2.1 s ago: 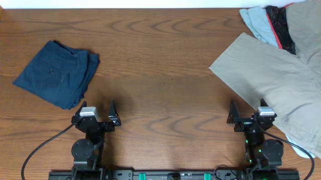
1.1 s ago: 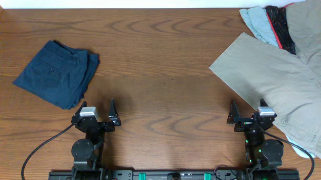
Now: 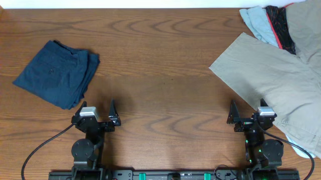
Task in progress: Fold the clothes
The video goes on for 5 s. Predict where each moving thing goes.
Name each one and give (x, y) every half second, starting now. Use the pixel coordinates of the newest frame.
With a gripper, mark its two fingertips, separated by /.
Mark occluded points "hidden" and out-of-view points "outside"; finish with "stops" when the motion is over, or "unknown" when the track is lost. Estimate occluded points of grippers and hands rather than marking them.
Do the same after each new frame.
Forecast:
khaki shorts: (286, 78) (286, 78) (286, 78) (286, 78) (286, 78) (286, 77) (276, 75) (247, 71) (241, 71) (235, 71) (233, 71)
black patterned garment: (296, 50) (296, 50) (296, 50) (296, 50) (296, 50) (296, 50) (289, 55) (270, 69) (267, 69) (263, 68) (262, 67)
light blue garment: (281, 78) (281, 78) (281, 78) (281, 78) (281, 78) (281, 78) (271, 77) (242, 75) (240, 75) (237, 75) (236, 75)
red garment: (283, 33) (283, 33) (283, 33) (283, 33) (283, 33) (283, 33) (280, 49) (270, 95) (267, 95) (264, 94) (263, 94)
robot's left gripper: (87, 102)/(113, 101) (87, 103)/(113, 100) (89, 101)/(113, 97) (91, 88)/(116, 84) (93, 84)/(117, 80) (93, 81)/(117, 77) (92, 73)/(116, 69) stops
robot's right gripper: (232, 100)/(260, 99) (231, 101)/(257, 100) (238, 91)/(267, 92) (227, 90)/(252, 89) (225, 93)/(248, 90) (241, 83)/(243, 83) (215, 57)/(215, 57) (175, 40)/(175, 40) (169, 10)/(169, 10) (159, 7)/(161, 6) (159, 40)/(181, 34)

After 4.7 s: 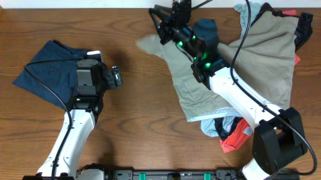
khaki shorts: (233, 71) (233, 71) (232, 71) (232, 71) (232, 71) (232, 71) (219, 66) (203, 60) (191, 57) (185, 59) (182, 60)
black patterned garment: (262, 67) (262, 67) (262, 67) (262, 67) (262, 67) (262, 67) (262, 67) (262, 67) (262, 67) (262, 67) (281, 64)
light blue garment: (236, 75) (236, 75) (236, 75) (236, 75) (236, 75) (236, 75) (236, 75) (236, 75) (236, 75) (236, 75) (260, 77)
red garment: (263, 94) (263, 94) (263, 94) (263, 94) (263, 94) (263, 94) (263, 94) (263, 94) (263, 94) (263, 94) (290, 96)
robot's left gripper: (92, 72)/(116, 69) (92, 73)/(116, 68) (111, 76)/(132, 72) (141, 85)/(159, 78) (166, 93)/(183, 86) (185, 103)/(194, 101) (193, 77)/(193, 77) (151, 33)/(151, 33) (121, 48)/(121, 48) (113, 69)/(113, 68) (112, 72)/(112, 71)
robot's right gripper: (150, 13)/(155, 10) (176, 49)/(199, 44) (226, 67)/(250, 71) (262, 71)/(285, 82) (290, 70)/(312, 86) (291, 69)/(313, 85) (290, 69)/(312, 85) (288, 68)/(310, 84) (271, 64)/(289, 70) (231, 75)/(242, 74) (268, 81)/(288, 83)

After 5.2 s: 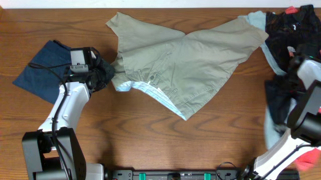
khaki shorts: (182, 60) (181, 61) (181, 62) (180, 65) (188, 82) (187, 82) (187, 82) (188, 82) (188, 82) (174, 96) (167, 103)
black patterned garment: (293, 62) (297, 66) (298, 73) stops
light blue garment: (277, 78) (284, 83) stops
red garment: (307, 98) (308, 90) stops
robot's left gripper: (112, 72)/(112, 71) (114, 75)/(114, 74) (115, 81)/(115, 80) (116, 89)/(116, 89) (111, 76)/(111, 76) (109, 87)/(112, 84) (113, 100)/(125, 90) (119, 99)/(129, 91) (123, 96)/(123, 96) (103, 98)/(103, 97) (98, 97)/(98, 96)
robot's right gripper: (294, 91)/(316, 95) (271, 59)/(290, 66) (241, 56)/(258, 62) (242, 66)/(242, 66) (260, 92)/(260, 92) (257, 84)/(266, 90) (228, 50)/(242, 48) (191, 41)/(207, 30) (183, 53)/(196, 45) (184, 72)/(184, 72) (176, 85)/(182, 85)

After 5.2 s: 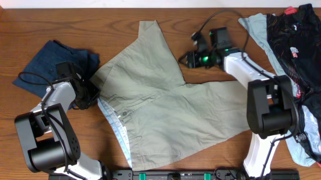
khaki shorts: (167, 104) (167, 104) (166, 103) (163, 93) (166, 96) (164, 93) (164, 92) (164, 92) (163, 93) (162, 94) (163, 96)
robot's right gripper: (179, 60)/(185, 59) (173, 60)/(182, 58) (169, 63)/(169, 63) (154, 48)/(155, 47) (156, 94)/(161, 90) (169, 46)/(184, 41) (174, 44)/(190, 41) (141, 50)/(151, 42) (126, 66)/(130, 58) (127, 75)/(129, 70) (128, 73)/(139, 65)

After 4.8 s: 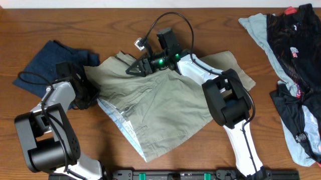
khaki shorts: (163, 96) (163, 96) (163, 96) (163, 95) (163, 92) (168, 86) (179, 83) (187, 82) stops
robot's left gripper: (97, 97)/(97, 97) (97, 97)/(97, 97) (97, 97)/(97, 97) (97, 97)/(97, 97) (97, 97)/(97, 97) (98, 85)/(98, 84) (101, 58)/(102, 57) (100, 79)/(110, 69) (103, 97)/(115, 83) (109, 114)/(124, 101) (116, 120)/(136, 113)
robot's right gripper: (127, 72)/(132, 66) (129, 67)/(142, 54) (125, 63)/(135, 51) (130, 64)/(131, 62) (150, 49)/(150, 49) (208, 30)/(208, 30) (238, 41)/(239, 41) (245, 50)/(268, 58) (248, 62)/(270, 75) (255, 69)/(277, 84) (262, 88)/(282, 106)

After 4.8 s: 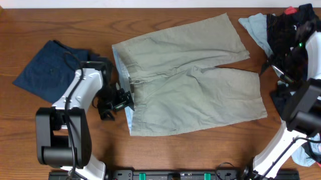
khaki shorts: (187, 82) (187, 82) (187, 82) (187, 82) (187, 82) (187, 82) (186, 82) (185, 84) (182, 87) (179, 78) (179, 70)
robot's left gripper: (115, 119)/(134, 110) (117, 121)/(137, 114) (125, 132)/(141, 122) (127, 140)/(138, 123) (130, 139)/(138, 122) (134, 141)/(141, 124) (137, 138)/(142, 126) (140, 132)/(140, 131) (129, 148)/(129, 147) (128, 125)/(129, 124) (118, 97)/(118, 96)
robot's right gripper: (261, 76)/(282, 92) (256, 104)/(274, 123) (247, 116)/(263, 135) (249, 113)/(262, 134) (251, 111)/(261, 133) (256, 108)/(264, 126) (261, 115)/(264, 123) (262, 119)/(262, 119) (263, 125)/(263, 125) (281, 89)/(281, 89) (262, 47)/(262, 47)

